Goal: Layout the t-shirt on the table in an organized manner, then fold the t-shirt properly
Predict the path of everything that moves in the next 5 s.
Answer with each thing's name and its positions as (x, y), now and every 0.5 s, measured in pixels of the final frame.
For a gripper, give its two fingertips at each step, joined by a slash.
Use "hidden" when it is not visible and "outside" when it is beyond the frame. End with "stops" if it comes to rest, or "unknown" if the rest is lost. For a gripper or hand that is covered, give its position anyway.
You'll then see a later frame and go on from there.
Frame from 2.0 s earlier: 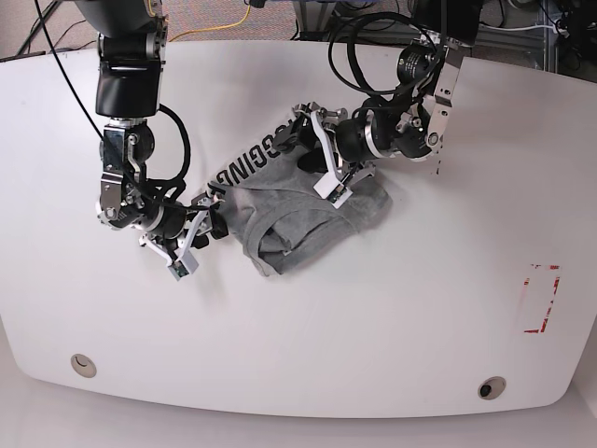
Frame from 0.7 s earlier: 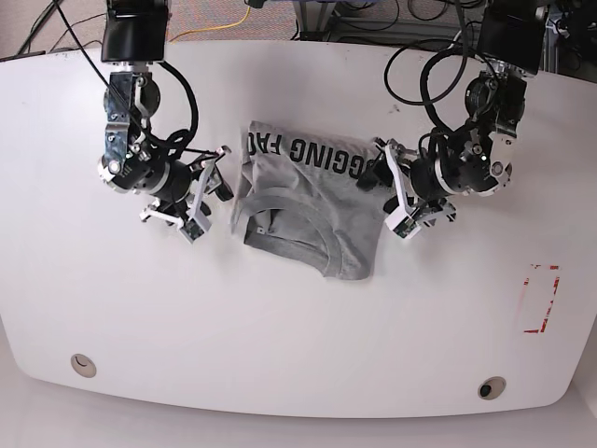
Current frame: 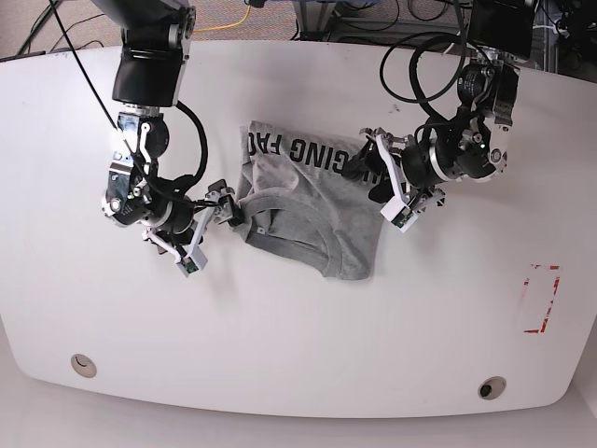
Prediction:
grey printed t-shirt: (312, 200) (313, 200) (313, 200) (314, 200) (313, 200) (309, 202) (305, 204) (301, 207) stops
robot's left gripper: (370, 201)/(348, 183) (371, 198)/(349, 180) (371, 198)/(349, 181) (372, 198)/(349, 181) (371, 198)/(349, 181) (372, 195)/(349, 177) (372, 194)/(350, 177) (372, 188)/(350, 170) (376, 193)/(354, 175) (364, 259)/(340, 239) (271, 274)/(247, 258)
robot's right gripper: (236, 228)/(201, 243) (259, 221)/(224, 237) (259, 224)/(225, 240) (257, 220)/(237, 231) (261, 224)/(257, 226) (236, 248)/(234, 249) (230, 255)/(228, 256) (225, 268)/(223, 270) (228, 272)/(201, 290) (213, 255)/(173, 283) (140, 232)/(97, 249)

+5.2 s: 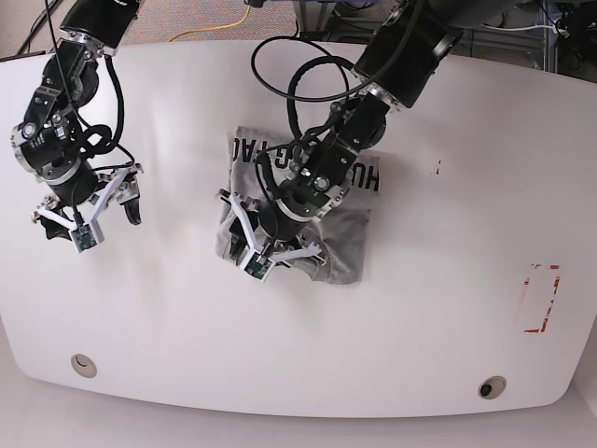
grey printed t-shirt: (298, 207) (318, 212) (366, 206) (428, 190) (451, 179) (474, 167) (505, 157) (541, 146) (543, 143) (570, 140) (582, 143)
robot's left gripper: (252, 271)/(238, 263) (255, 233)/(246, 226) (338, 237)/(329, 231) (426, 208)/(416, 203) (437, 213)/(426, 208) (410, 181)/(399, 176) (469, 147)/(459, 142) (497, 146)/(487, 142) (519, 166)/(509, 161) (551, 159)/(541, 155) (571, 174)/(562, 170)
robot's right gripper: (135, 225)/(92, 241) (128, 224)/(85, 238) (129, 224)/(86, 238) (141, 217)/(98, 231) (139, 216)/(97, 229) (143, 217)/(100, 230) (142, 222)/(99, 235) (148, 225)/(105, 238) stops

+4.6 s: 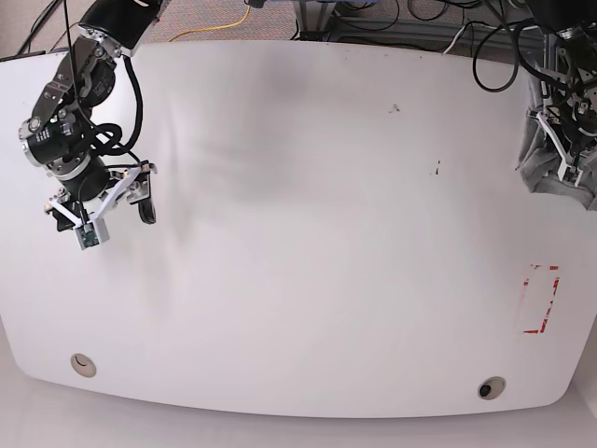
robot's left gripper: (559, 160)/(550, 157) (570, 177)/(561, 173) (540, 221)/(530, 217) (460, 268)/(447, 264) (447, 219)/(434, 215) (452, 111)/(439, 107) (466, 32)/(453, 29) outside outside outside outside
robot's right gripper: (149, 224)/(106, 237) (148, 221)/(105, 233) (159, 222)/(117, 239) (211, 238)/(167, 260) (219, 205)/(176, 227) (200, 125)/(157, 144) (203, 34)/(162, 50) outside outside outside outside

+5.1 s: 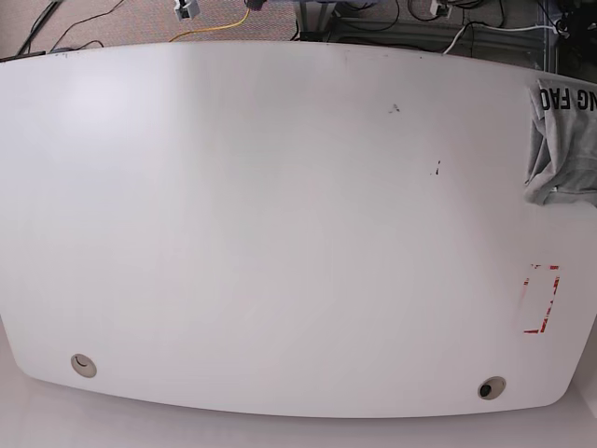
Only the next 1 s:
robot's left gripper: outside (432, 11)/(423, 10) (421, 4)/(412, 3)

